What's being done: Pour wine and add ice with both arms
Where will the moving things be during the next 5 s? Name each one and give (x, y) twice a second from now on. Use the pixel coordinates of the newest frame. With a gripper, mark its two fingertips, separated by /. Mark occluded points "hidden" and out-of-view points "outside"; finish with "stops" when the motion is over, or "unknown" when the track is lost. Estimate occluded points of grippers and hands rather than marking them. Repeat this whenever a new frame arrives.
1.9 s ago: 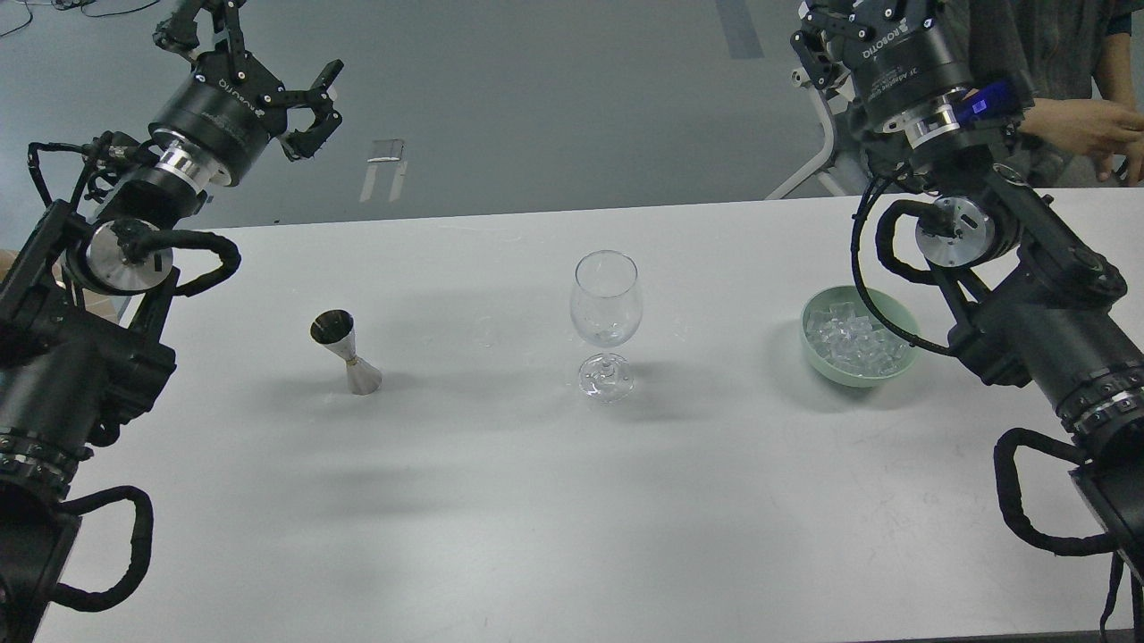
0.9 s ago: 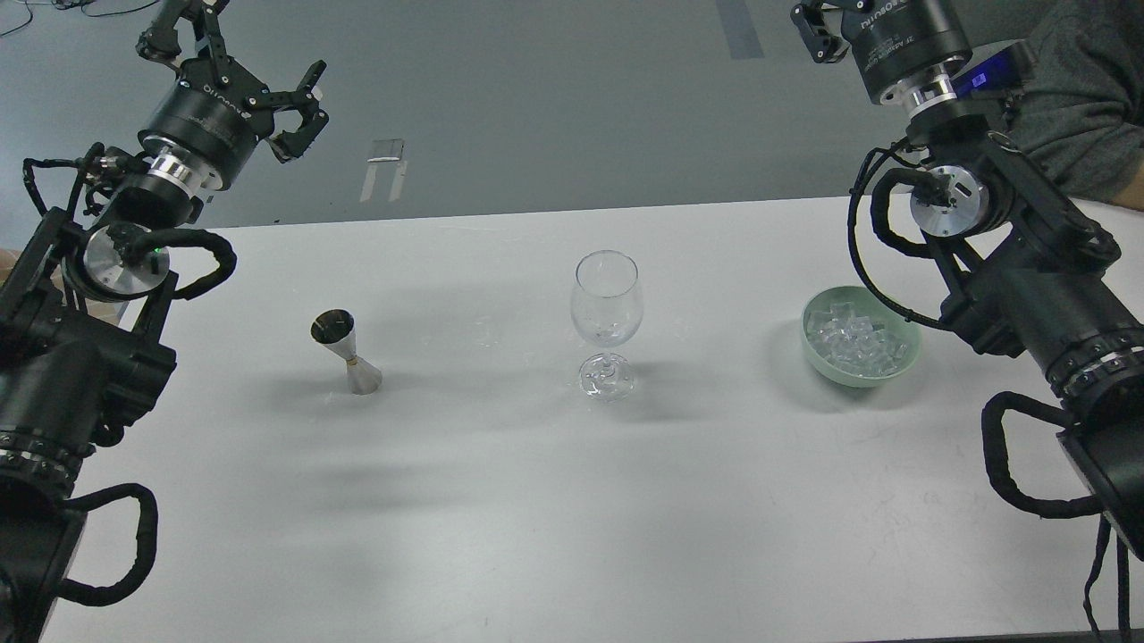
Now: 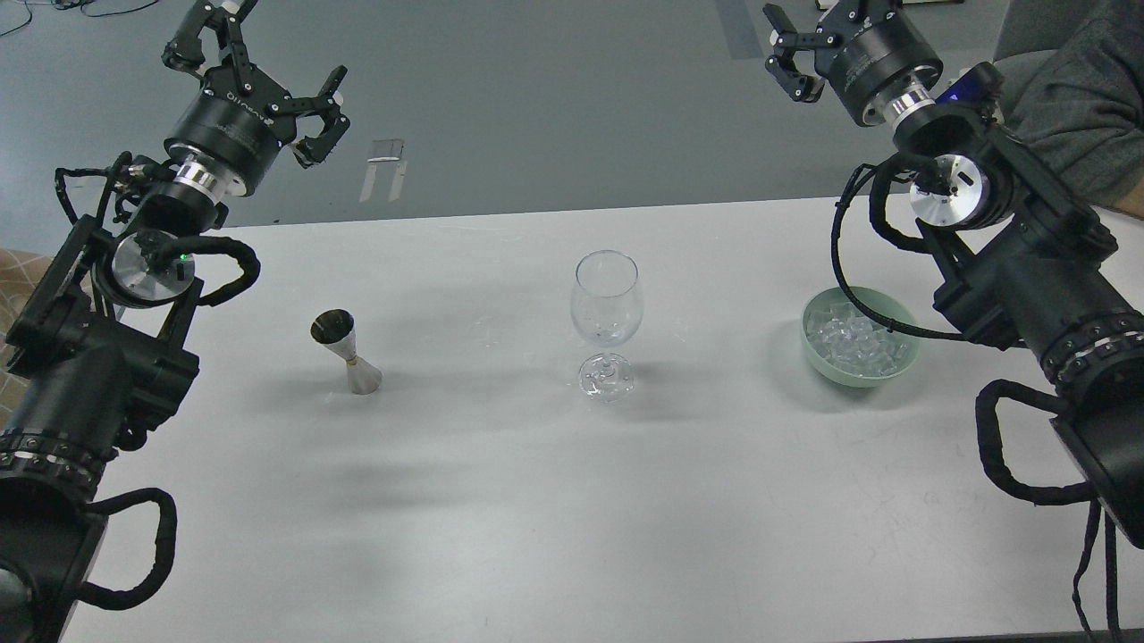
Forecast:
robot's left gripper: outside/(337, 66) outside/(338, 59) outside/(338, 52) outside/(302, 68) (101, 128)/(195, 191) (166, 340)/(250, 378) (260, 374)/(334, 402) (300, 362)/(370, 386) (311, 335)/(378, 358) (318, 320)/(385, 344) (330, 315)/(385, 335)
robot's right gripper: outside/(772, 5) outside/(745, 14) outside/(748, 19) outside/(747, 23) outside/(745, 29) outside/(747, 36) outside/(743, 42) outside/(744, 52) outside/(745, 56) stops

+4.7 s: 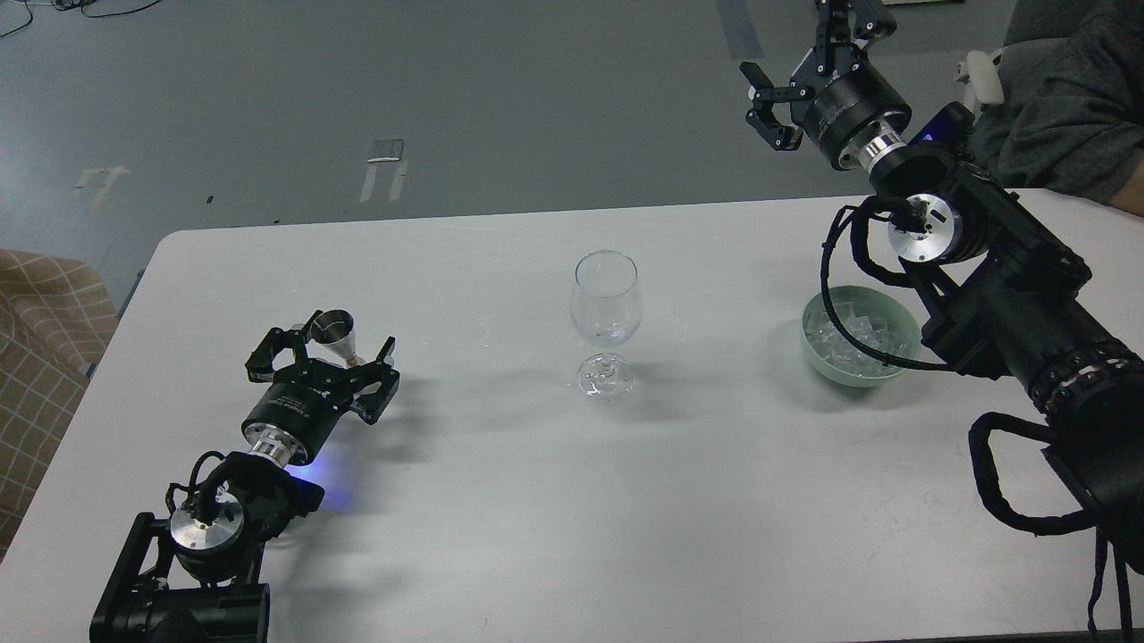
steel jigger: (347, 352) (349, 352) (350, 352) (348, 332) (341, 299) (350, 228) (413, 212) (474, 209) (507, 212) (532, 224) (538, 228)
robot's left gripper: (321, 315)/(387, 339) (338, 315)/(378, 329) (346, 317)/(372, 326) (358, 314)/(358, 314) (351, 290)/(351, 290) (356, 218)/(356, 218) (437, 200)/(437, 200) (490, 194)/(490, 194) (522, 198)/(522, 198) (546, 212)/(546, 212) (545, 213)/(545, 213)
robot's right gripper: outside/(747, 64) outside/(746, 65) outside/(749, 65) outside/(755, 63) outside/(757, 63) outside/(757, 65) outside/(764, 69) (815, 1)/(763, 79) (814, 4)/(762, 82) (814, 15)/(763, 91) (814, 17)/(763, 93)

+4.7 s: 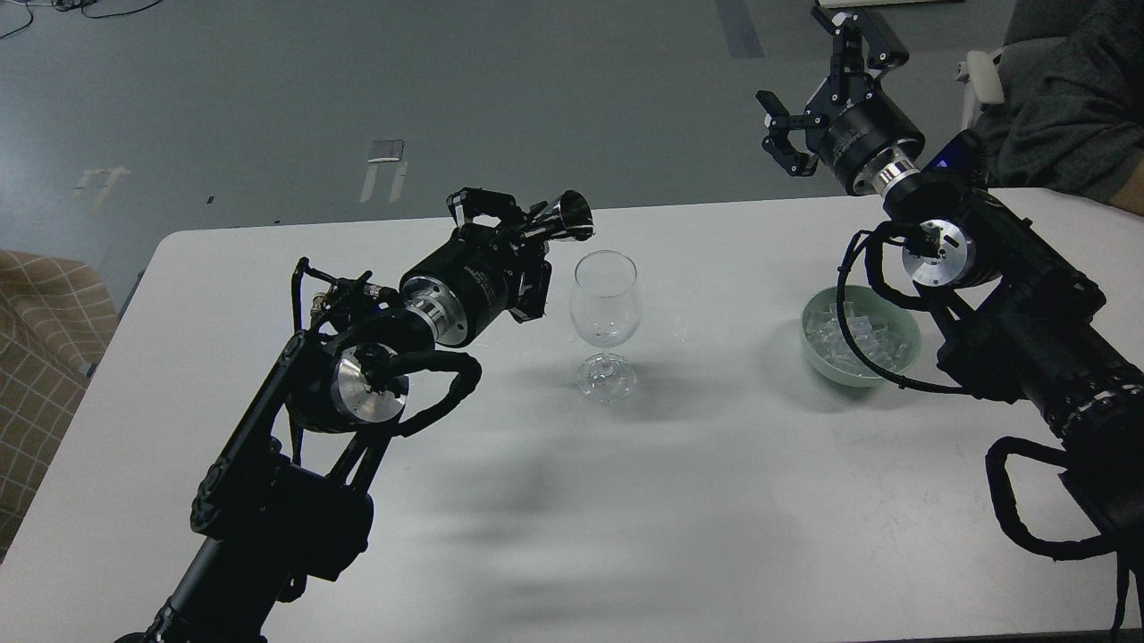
steel jigger: (536, 227) (540, 229) (542, 220) (542, 222) (497, 219) (382, 217) (274, 222) (290, 322) (303, 352) stops
robot's left gripper: (547, 214)/(547, 214) (544, 215)/(544, 215) (544, 201)/(544, 201) (549, 201)/(549, 201) (552, 192)/(552, 192) (456, 136)/(456, 136) (285, 201)/(285, 201) (293, 314)/(307, 317) (287, 333)/(327, 343) (277, 325)/(337, 341) (266, 341)/(338, 360)

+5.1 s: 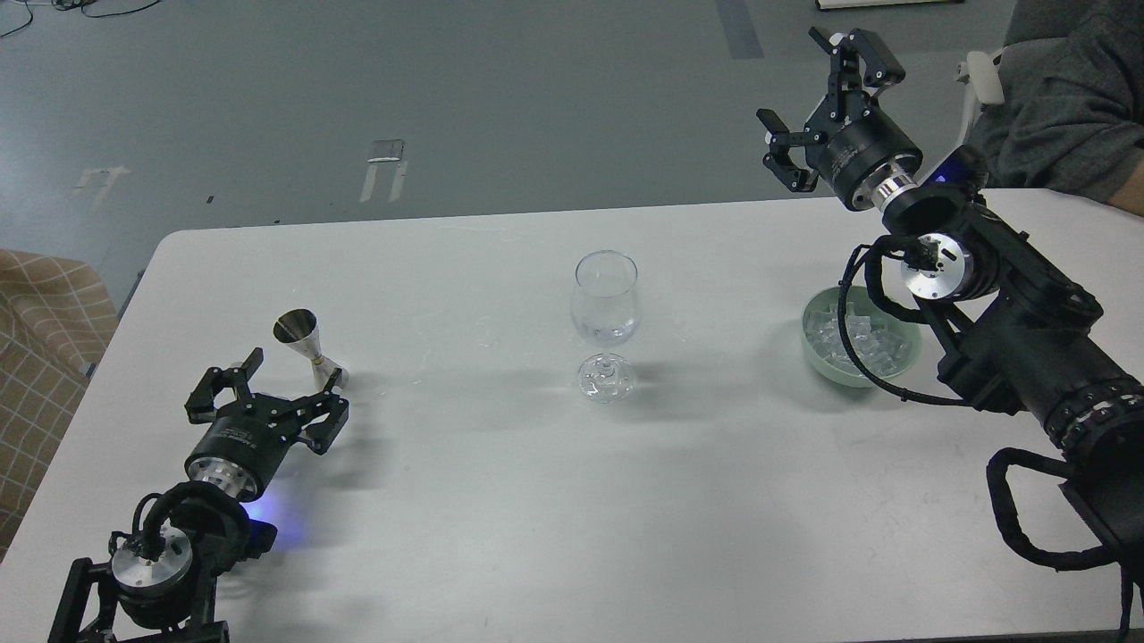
clear ice cube: (847, 327) (847, 327) (847, 327) (847, 327) (847, 327) (847, 327) (847, 327) (847, 327) (847, 327) (850, 321) (926, 181)
robot's left gripper: (261, 350)/(334, 369) (132, 344)/(218, 376) (29, 52)/(126, 129) outside/(205, 48) outside/(232, 55) outside/(244, 59) stops
robot's right gripper: (812, 36)/(763, 111) (866, 28)/(816, 106) (909, 102)/(915, 163) (888, 268)/(951, 261) (858, 320)/(904, 314) (837, 321)/(882, 314) (834, 328)/(869, 322) (838, 328)/(870, 324) (837, 327)/(865, 323) (848, 330)/(848, 330) (921, 210)/(921, 210)

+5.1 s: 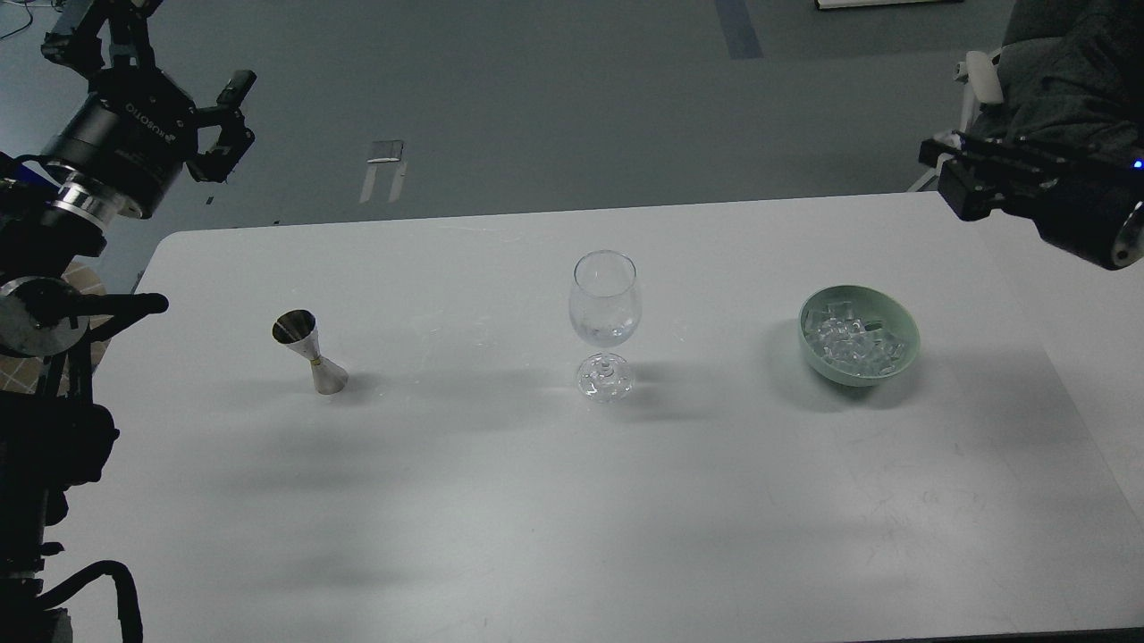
clear ice cube: (947, 141) (771, 28) (701, 82) (665, 156) (629, 230) (612, 246) (608, 315) (608, 327) stops
robot's left gripper: outside/(243, 67) outside/(242, 61) outside/(266, 70) outside/(275, 76) outside/(279, 79) outside/(282, 80) outside/(280, 79) outside/(274, 73) outside/(259, 59) outside/(316, 56) (375, 45)/(435, 113)
robot's right gripper: (930, 161)/(930, 161) (763, 26)/(763, 26) (680, 165)/(680, 165) (636, 245)/(636, 245) (627, 255)/(629, 251) (599, 271)/(612, 251) (596, 282)/(618, 249) (634, 51)/(681, 21) outside outside outside/(810, 1)

